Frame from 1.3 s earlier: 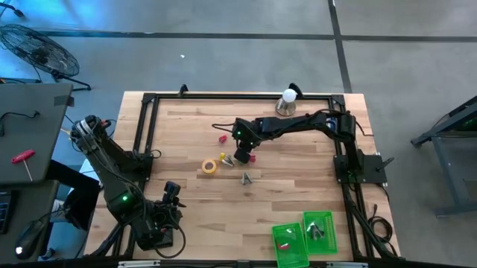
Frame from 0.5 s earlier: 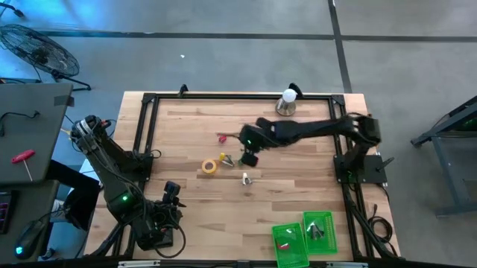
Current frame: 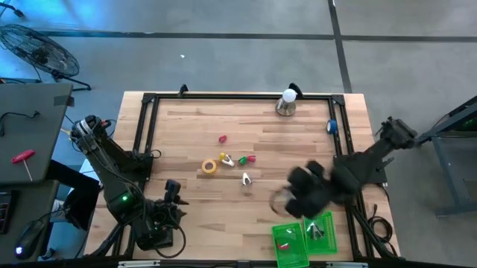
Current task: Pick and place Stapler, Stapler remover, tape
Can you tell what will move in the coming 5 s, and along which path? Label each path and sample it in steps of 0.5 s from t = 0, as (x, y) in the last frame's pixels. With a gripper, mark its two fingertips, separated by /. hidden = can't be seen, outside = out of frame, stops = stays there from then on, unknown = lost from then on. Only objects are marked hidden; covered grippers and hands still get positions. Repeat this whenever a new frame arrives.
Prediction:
robot's left gripper: (189, 204)/(187, 213) (194, 196)/(193, 204) (195, 194)/(194, 202) (195, 193)/(194, 201) (198, 197)/(197, 205) (201, 177)/(201, 186) (205, 163)/(205, 171) (210, 164)/(210, 171) (205, 167)/(204, 173) (212, 167)/(211, 173) (207, 163)/(207, 165)
robot's right gripper: (287, 187)/(287, 187) (322, 219)/(322, 219) (325, 228)/(326, 226) (312, 220)/(317, 213) (290, 202)/(296, 193) (269, 208)/(272, 199) (270, 214)/(272, 205) (274, 220)/(275, 211) stops

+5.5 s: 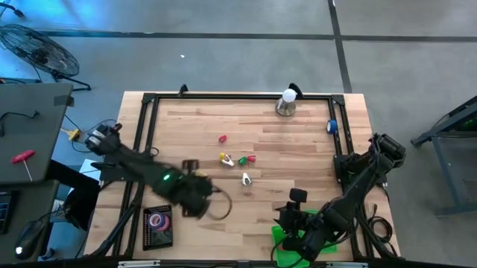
robot's left gripper: (201, 185)/(201, 187) (164, 223)/(165, 225) (162, 244)/(162, 246) (158, 236)/(160, 245) (170, 220)/(172, 229) (198, 169)/(201, 178) (216, 131)/(220, 138) (219, 127)/(224, 132) (222, 133)/(226, 138) (220, 139)/(224, 144) (220, 136)/(224, 142)

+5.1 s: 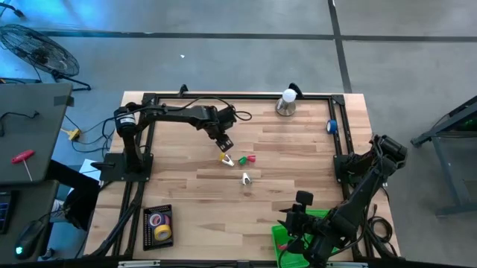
small red stapler: hidden hidden hidden hidden (235, 160) (238, 204) (241, 199) stops
robot's left gripper: (220, 136)/(223, 141) (220, 136)/(224, 141) (220, 138)/(222, 142) (220, 136)/(221, 138) (238, 167)/(238, 170) (238, 203)/(237, 205) (241, 196)/(241, 199) stops
robot's right gripper: (278, 220)/(279, 212) (278, 220)/(279, 212) (279, 216)/(280, 208) (271, 207)/(273, 199) (266, 198)/(270, 191) (253, 219)/(255, 208) (246, 208)/(248, 196) (243, 208)/(245, 196) (242, 208)/(244, 197) (241, 206)/(242, 200) (241, 202)/(242, 198)

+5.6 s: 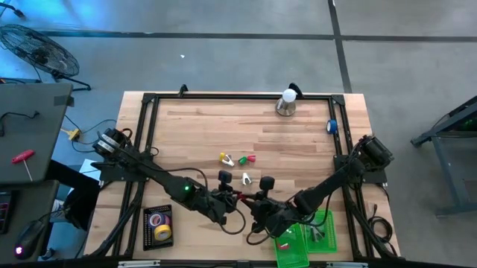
small red stapler: (242, 197) (250, 199) (275, 230) (292, 233) hidden (292, 234) stops
robot's left gripper: (241, 195)/(240, 198) (242, 189)/(241, 203) (240, 190)/(238, 203) (239, 189)/(238, 203) (239, 186)/(237, 200) (234, 184)/(234, 197) (221, 189)/(223, 204) (213, 192)/(215, 208) (211, 190)/(214, 206) stops
robot's right gripper: (243, 197)/(243, 195) (249, 200)/(249, 198) (276, 233)/(276, 230) (292, 237)/(292, 233) (282, 241)/(282, 228) (264, 219)/(264, 207) (256, 186)/(256, 177) (251, 167)/(251, 158) (248, 165)/(248, 157) (231, 166)/(231, 157) (243, 163)/(243, 154)

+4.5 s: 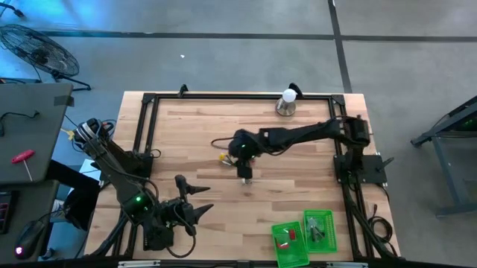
robot's left gripper: (211, 189)/(214, 204) (209, 188)/(212, 204) (207, 187)/(210, 202) (207, 186)/(209, 201) (207, 187)/(209, 202) (207, 187)/(209, 203) (206, 187)/(208, 202) (204, 185)/(206, 200) (204, 184)/(206, 200) (202, 180)/(206, 195) (201, 180)/(204, 194)
robot's right gripper: (231, 166)/(231, 157) (243, 163)/(243, 154) (250, 161)/(251, 153) (250, 161)/(251, 153) (250, 163)/(252, 155) (251, 161)/(251, 158) (255, 154)/(255, 152) (270, 183)/(270, 181) (290, 228)/(291, 225) (287, 240)/(290, 234) (277, 236)/(282, 224)

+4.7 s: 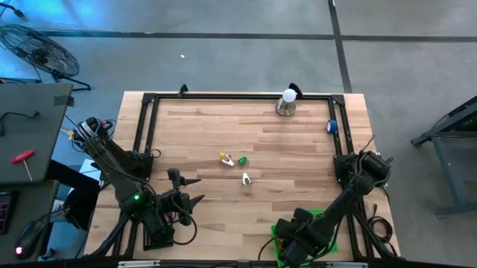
small red stapler: (282, 246) (279, 233) hidden hidden (276, 228) stops
green plastic basket: (290, 245) (284, 231) (281, 225) stops
robot's left gripper: (201, 180)/(205, 195) (201, 180)/(205, 195) (200, 184)/(203, 199) (201, 181)/(204, 195) (195, 177)/(196, 191) (190, 173)/(192, 187) stops
robot's right gripper: (285, 241)/(288, 231) (271, 227)/(276, 217) (272, 230)/(277, 221) (247, 217)/(251, 208) (242, 176)/(248, 169) (248, 175)/(254, 170) (248, 181)/(253, 176) stops

